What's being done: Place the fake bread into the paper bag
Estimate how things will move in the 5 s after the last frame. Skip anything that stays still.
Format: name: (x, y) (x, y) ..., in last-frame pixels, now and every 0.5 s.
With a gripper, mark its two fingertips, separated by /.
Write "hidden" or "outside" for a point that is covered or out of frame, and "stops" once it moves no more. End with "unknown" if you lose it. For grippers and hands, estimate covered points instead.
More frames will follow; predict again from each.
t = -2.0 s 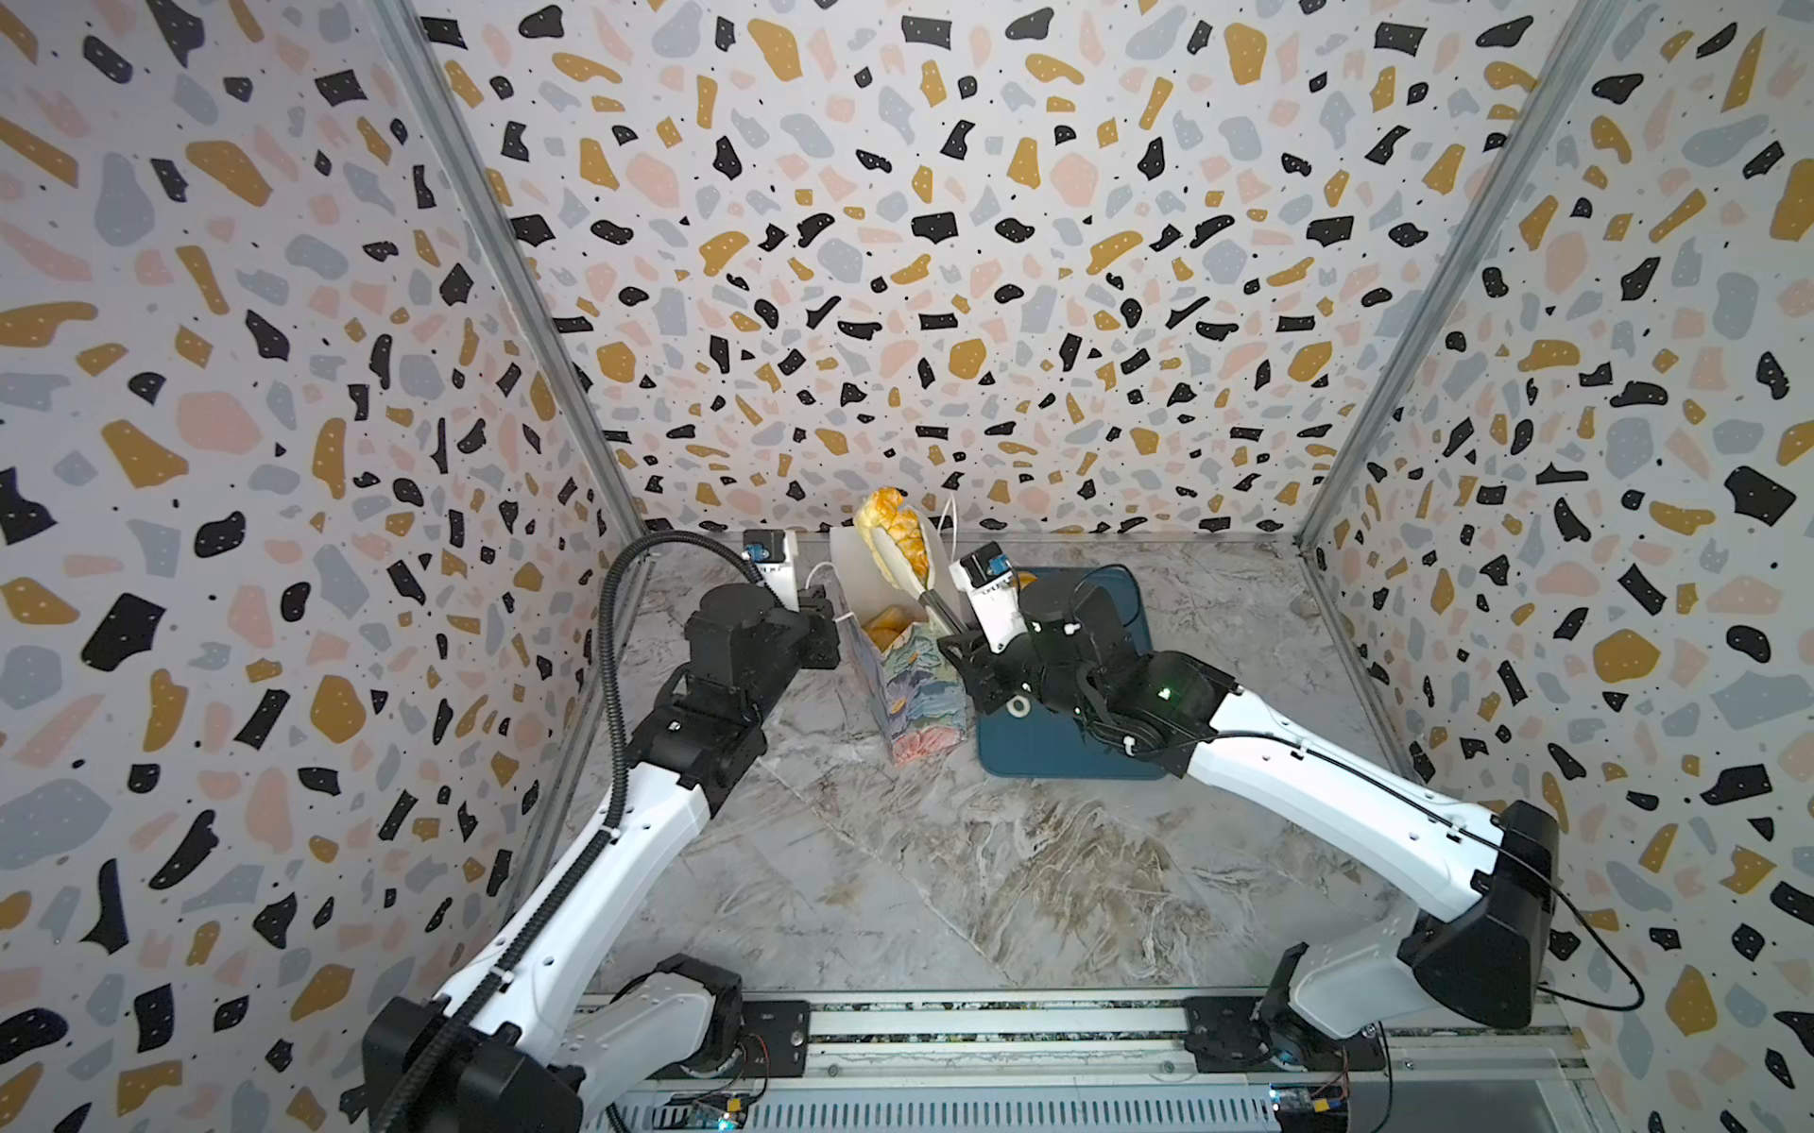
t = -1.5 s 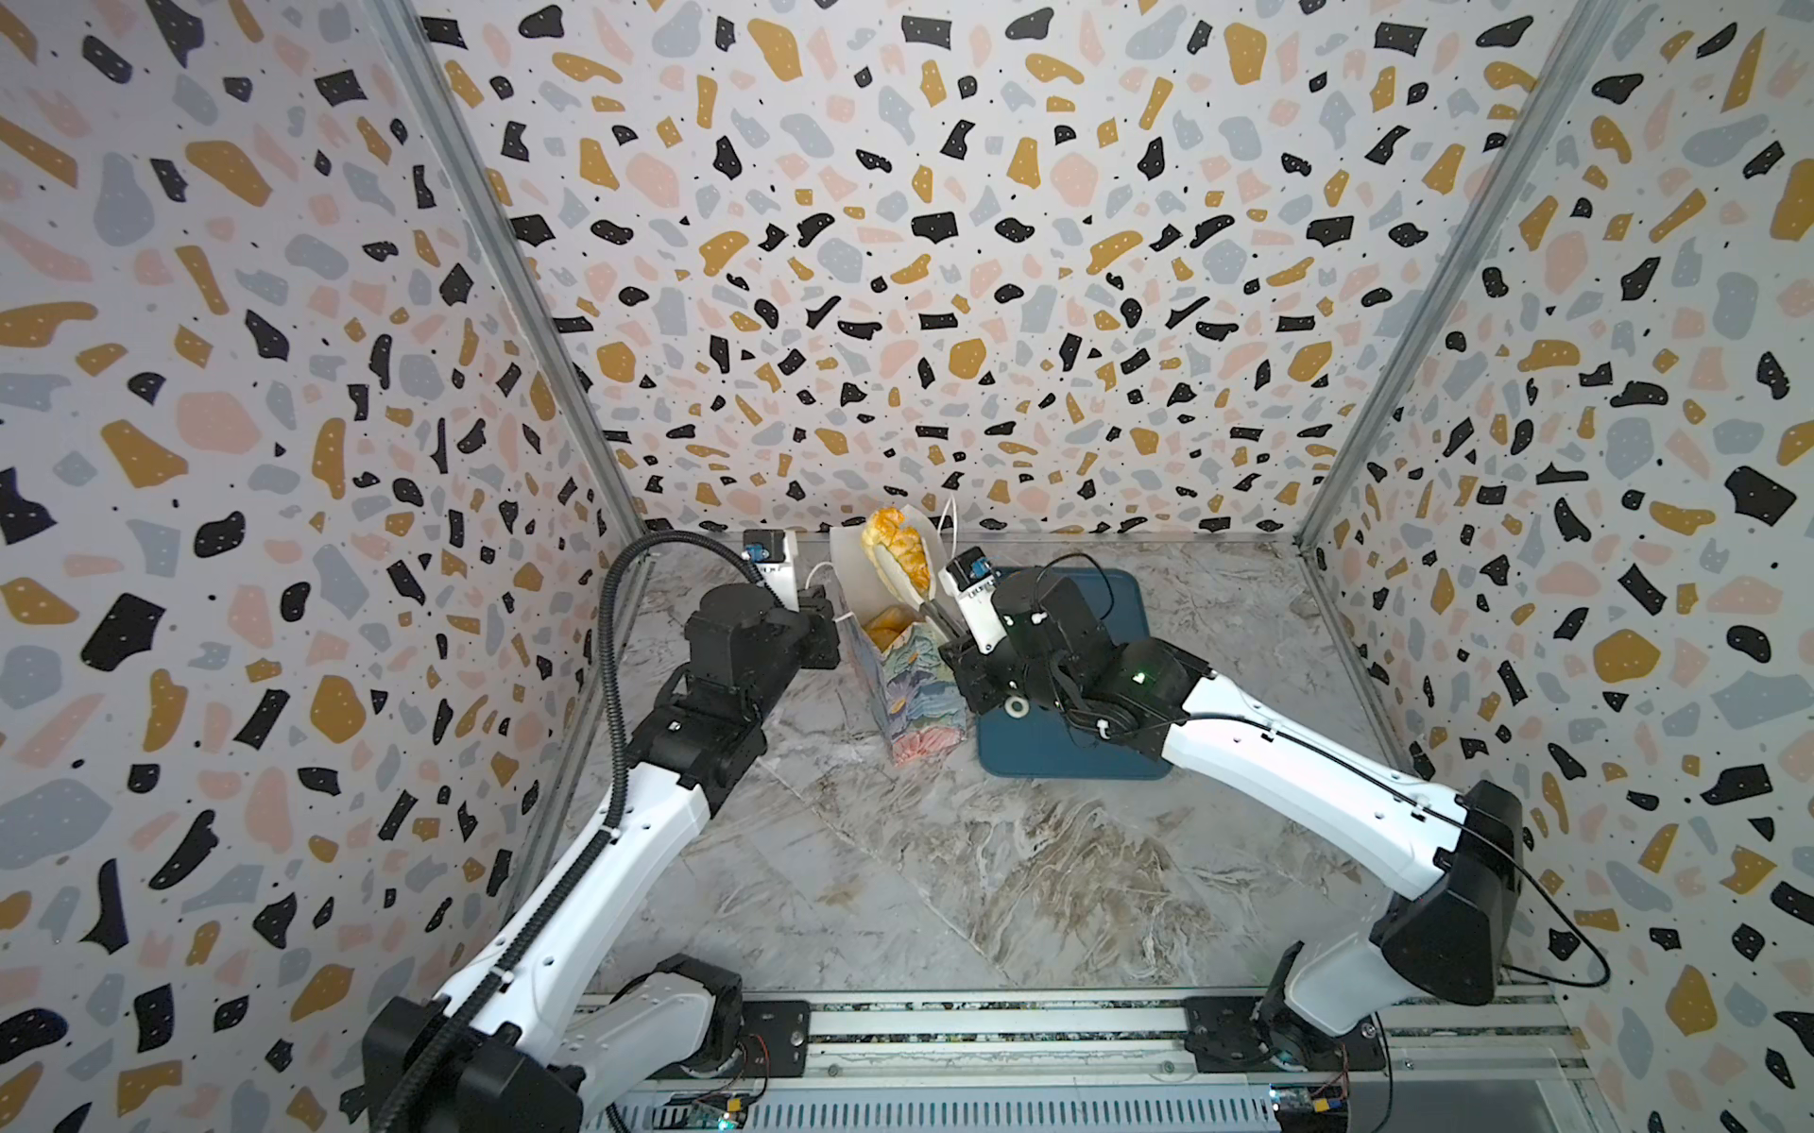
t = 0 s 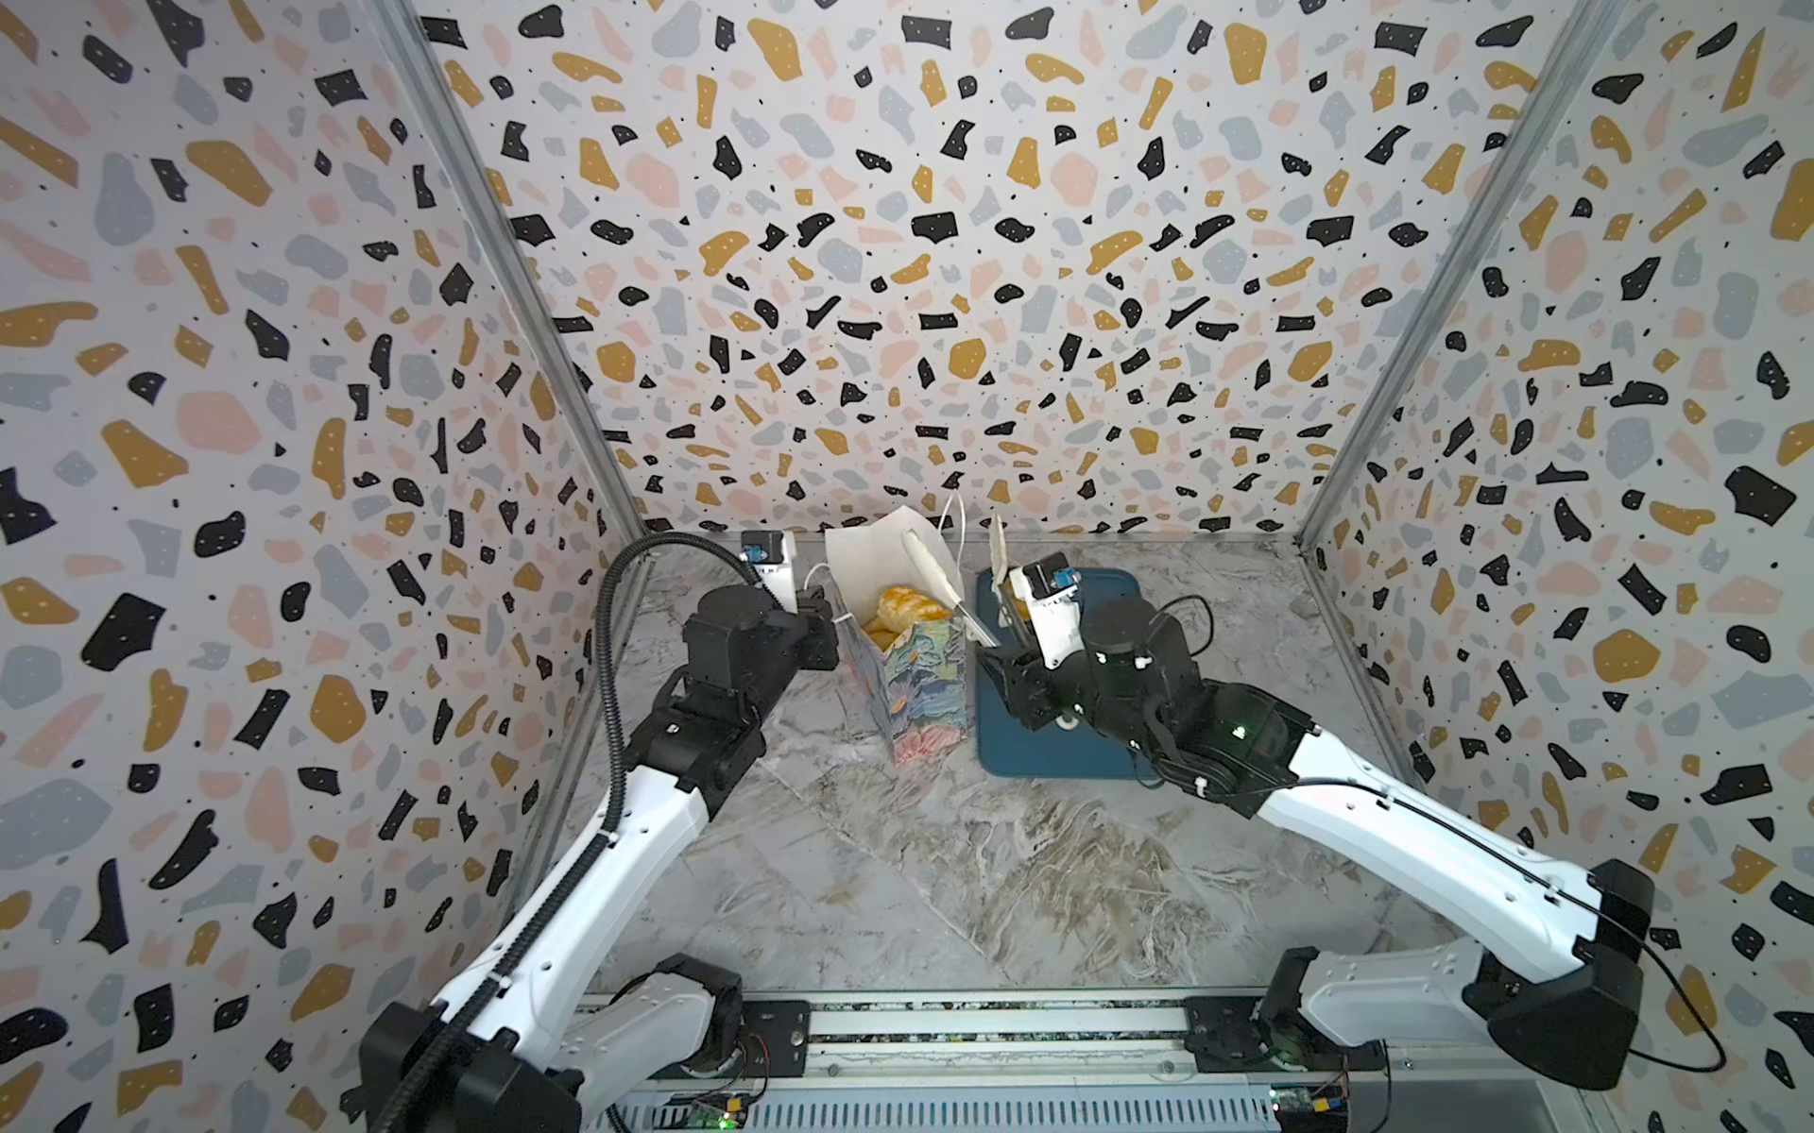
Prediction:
white-tipped tongs: (1001, 617) (1043, 623) (1086, 628) (1088, 645) (1067, 651) (1058, 641) (1049, 629) (1037, 623) (1043, 629) (1052, 634) (1062, 651)
right gripper: (981, 654)/(1026, 640) (1025, 661)/(1071, 648) (1068, 668)/(1117, 657) (1071, 674)/(1120, 665) (1053, 671)/(1098, 663) (1044, 661)/(1086, 650) (1035, 643)/(1074, 635) (1026, 635)/(1063, 626) (1035, 643)/(1060, 634) (1040, 649)/(1069, 640) (1050, 665)/(1079, 656)

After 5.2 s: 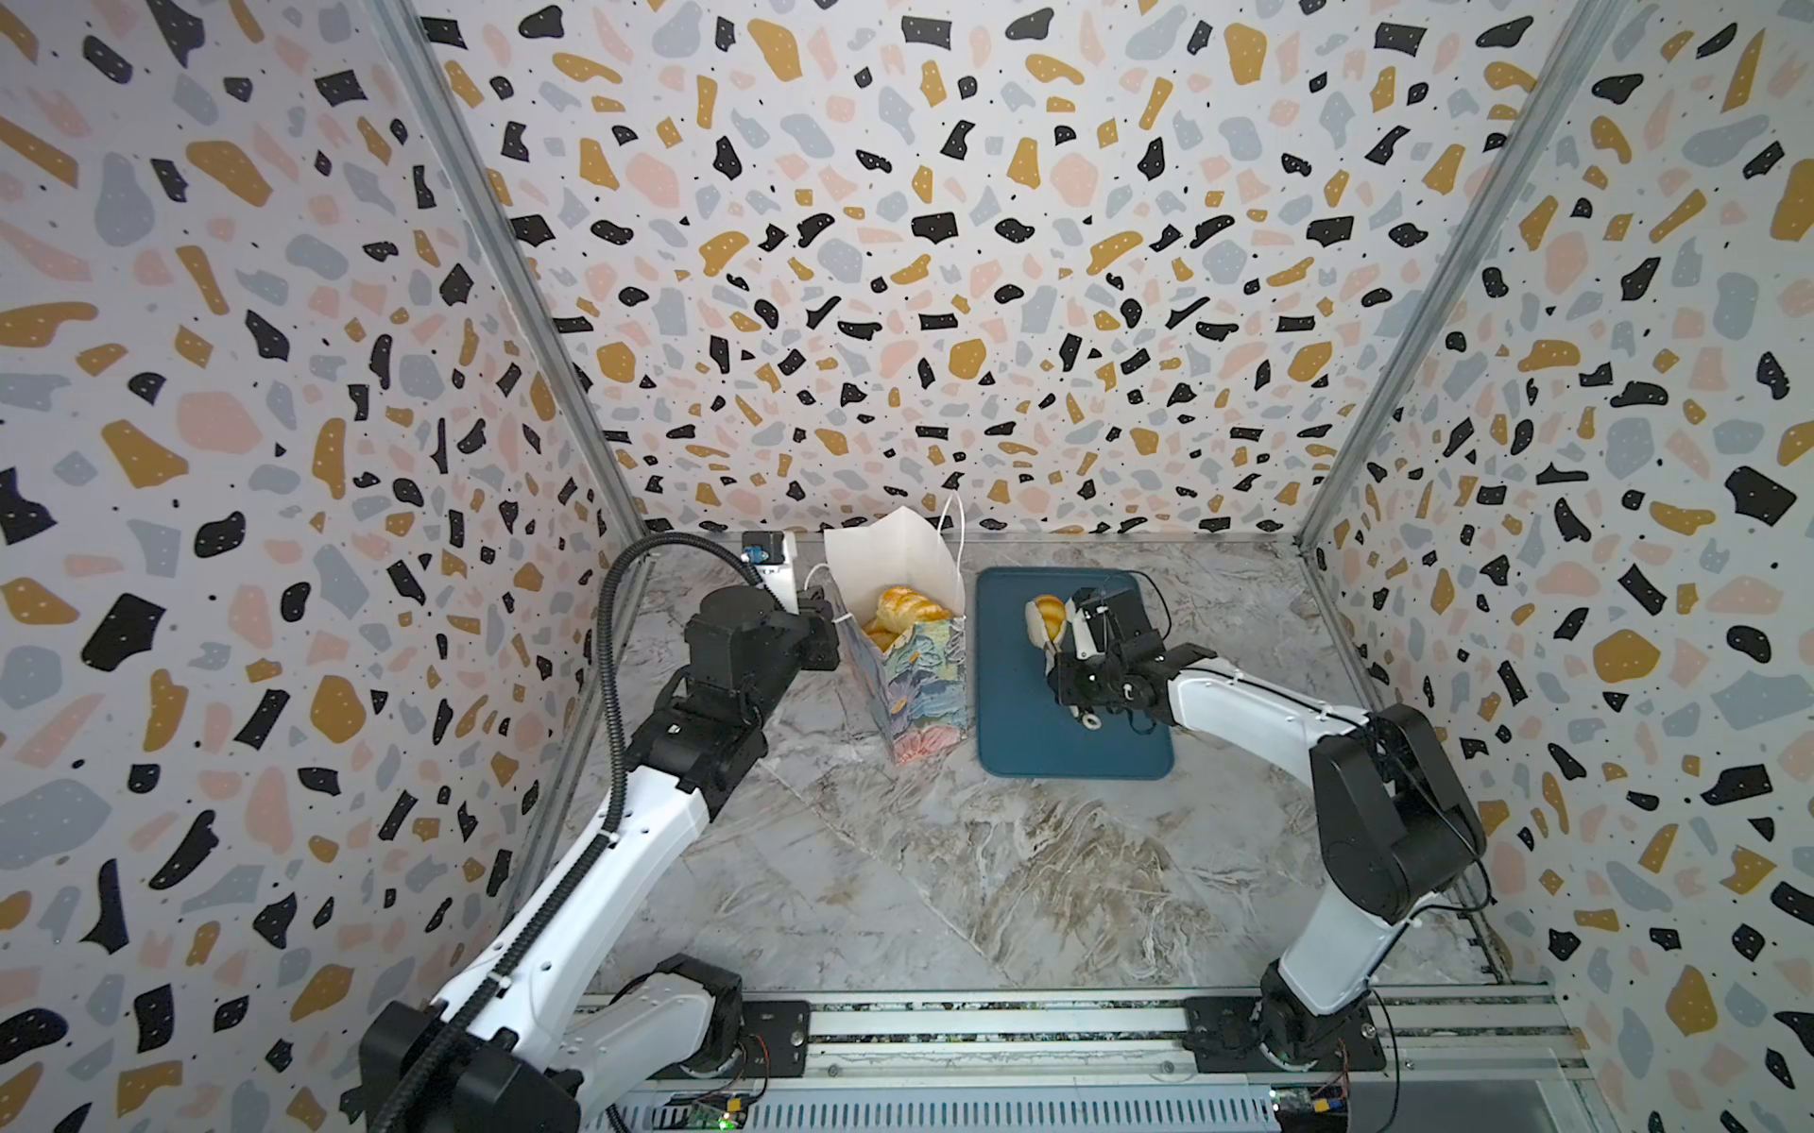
small striped bread roll: (1049, 615) (1053, 605) (1059, 596) (1065, 586) (1057, 569) (1039, 547) (998, 523) (935, 516) (895, 529) (891, 553) (882, 594)
white-tipped tongs: (1066, 657) (1072, 656) (1079, 654) (1085, 649) (1081, 638) (1065, 623) (1029, 606) (973, 601) (942, 606) stops
right gripper: (1054, 671)/(1083, 663) (1062, 674)/(1091, 664) (1070, 676)/(1099, 666) (1074, 673)/(1105, 665) (1069, 667)/(1103, 659) (1056, 656)/(1090, 646) (1024, 643)/(1058, 632) (970, 637)/(1004, 626) (940, 639)/(973, 627) (932, 646)/(964, 633) (928, 648)/(966, 633)

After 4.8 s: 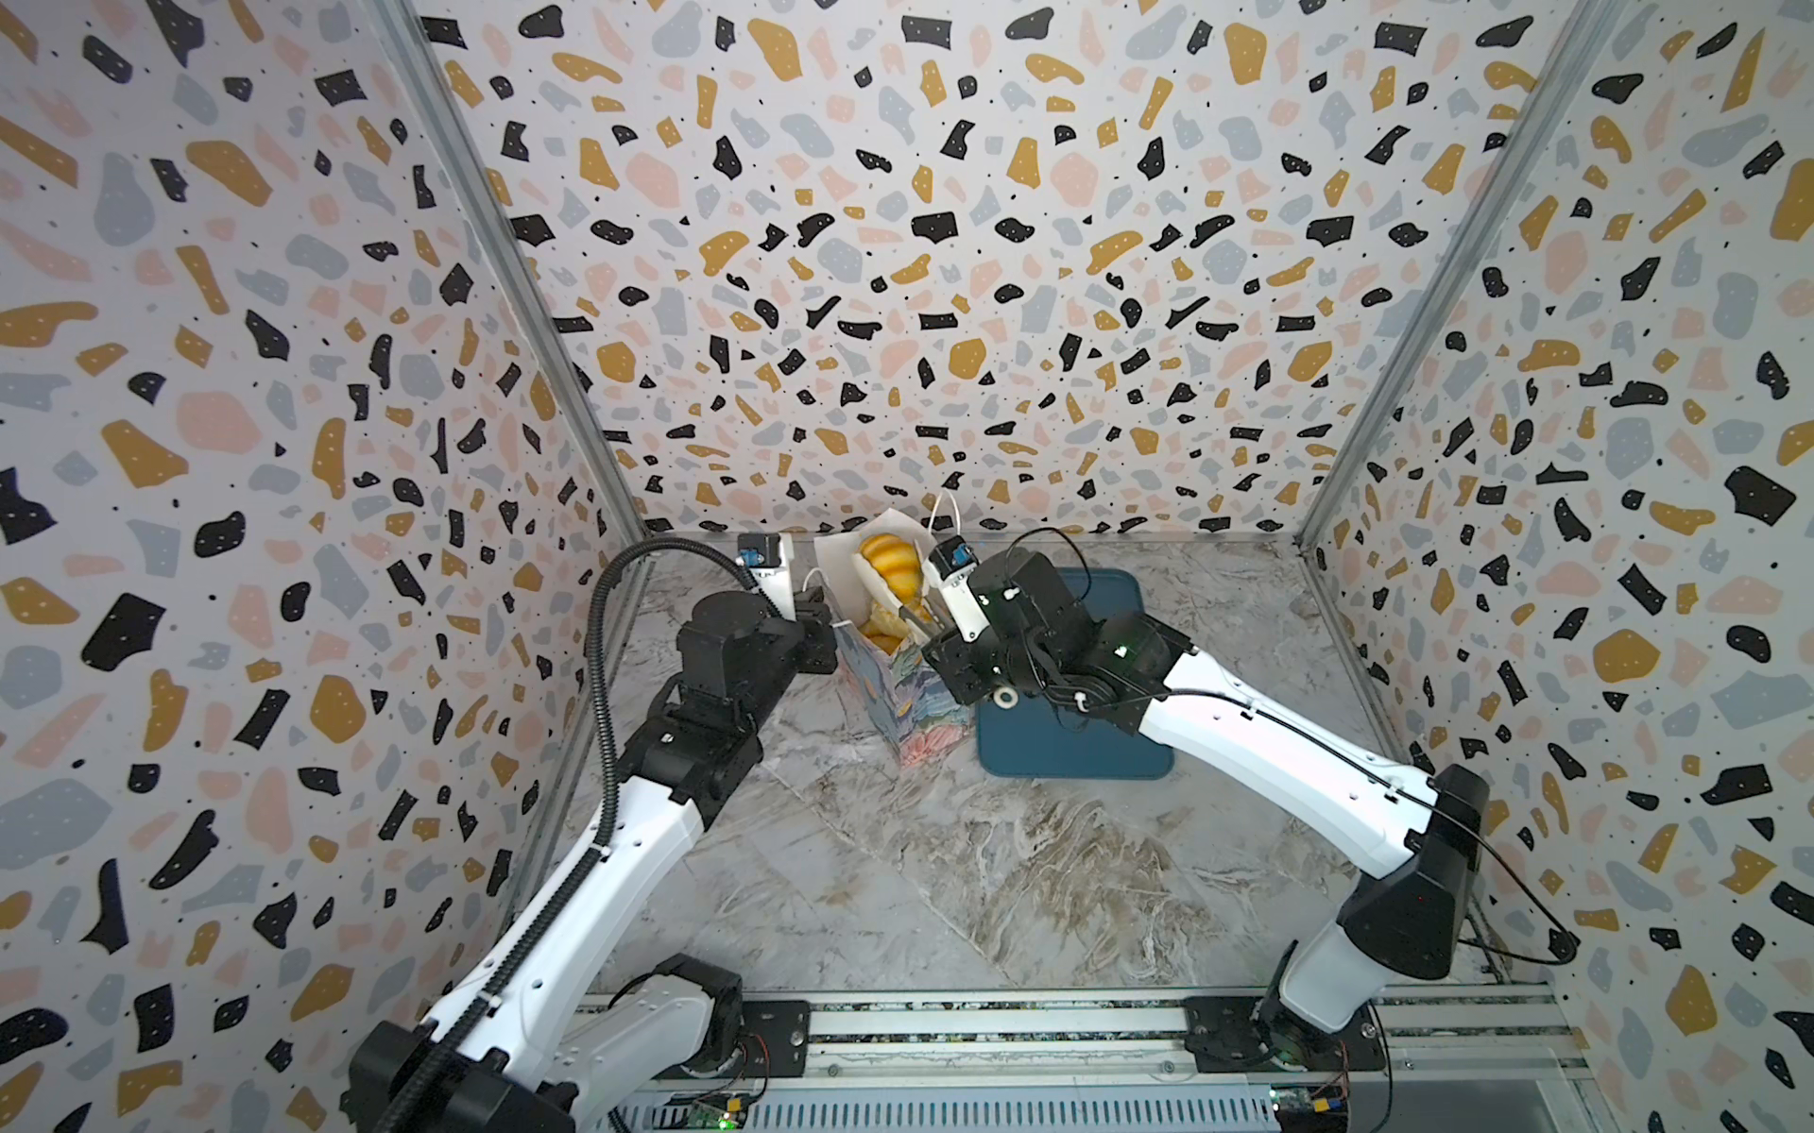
small striped bread roll: (893, 566) (872, 617) stops
white-tipped tongs: (935, 623) (947, 613) (983, 606) (1038, 601) (1096, 603) (1143, 610) (1183, 621) (1222, 632) (1245, 650) (1247, 661) (1237, 667)
left gripper: (825, 612)/(833, 620) (825, 612)/(833, 620) (819, 606)/(832, 619) (796, 589)/(824, 604) (774, 581)/(814, 577) (751, 601)/(799, 592) (726, 641)/(780, 634) (702, 680)/(761, 677) (686, 700)/(747, 695) (673, 705)/(738, 698) (665, 708)/(733, 700)
right gripper: (930, 651)/(961, 637) (936, 645)/(978, 629) (975, 641)/(1017, 628) (1028, 637)/(1070, 627) (1081, 637)/(1124, 628) (1123, 645)/(1168, 637) (1158, 657)/(1205, 651) (1192, 669)/(1243, 666) (1214, 679)/(1265, 676) stops

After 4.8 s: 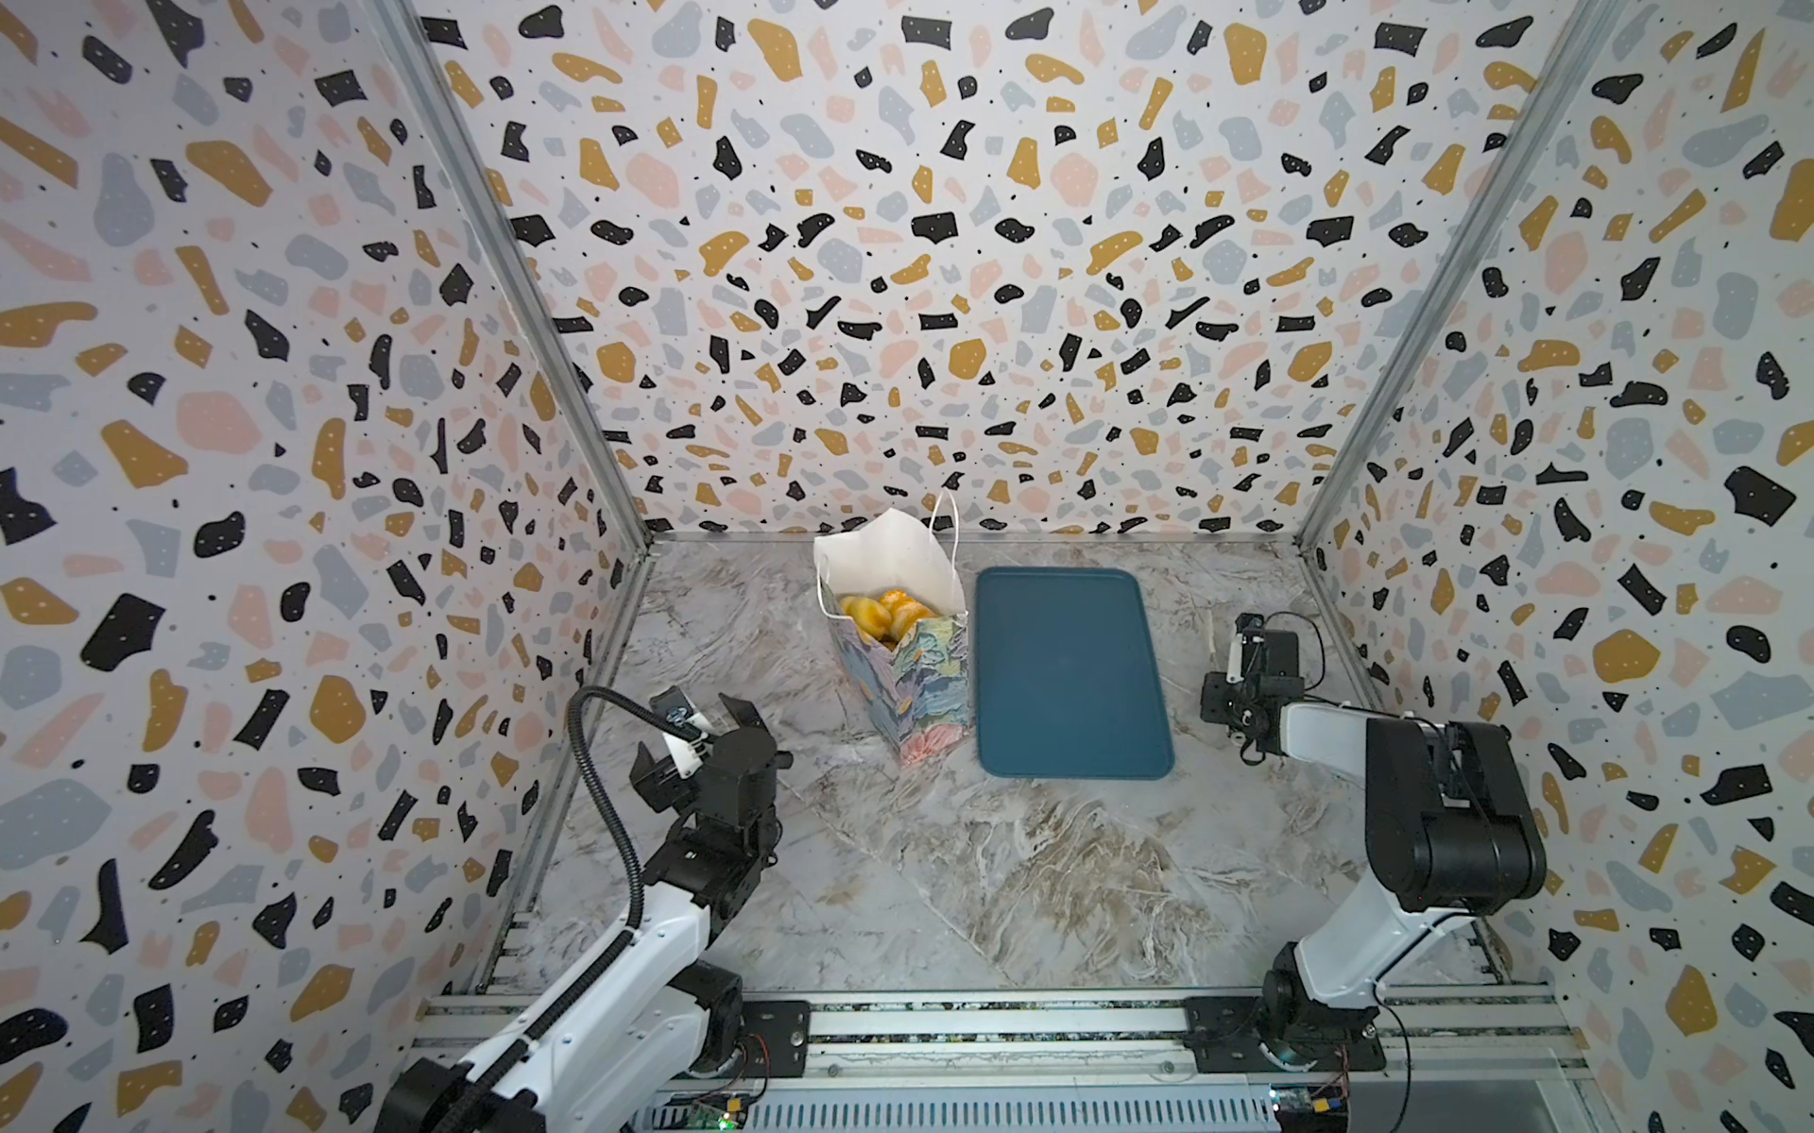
right gripper: (1210, 683)/(1261, 680) (1207, 681)/(1260, 678) (1190, 674)/(1267, 671) (1207, 663)/(1281, 663) (1226, 685)/(1294, 688) (1244, 708)/(1307, 714) (1245, 707)/(1307, 714) (1239, 702)/(1302, 708) (1225, 697)/(1289, 700) (1196, 697)/(1267, 694) (1196, 697)/(1267, 694)

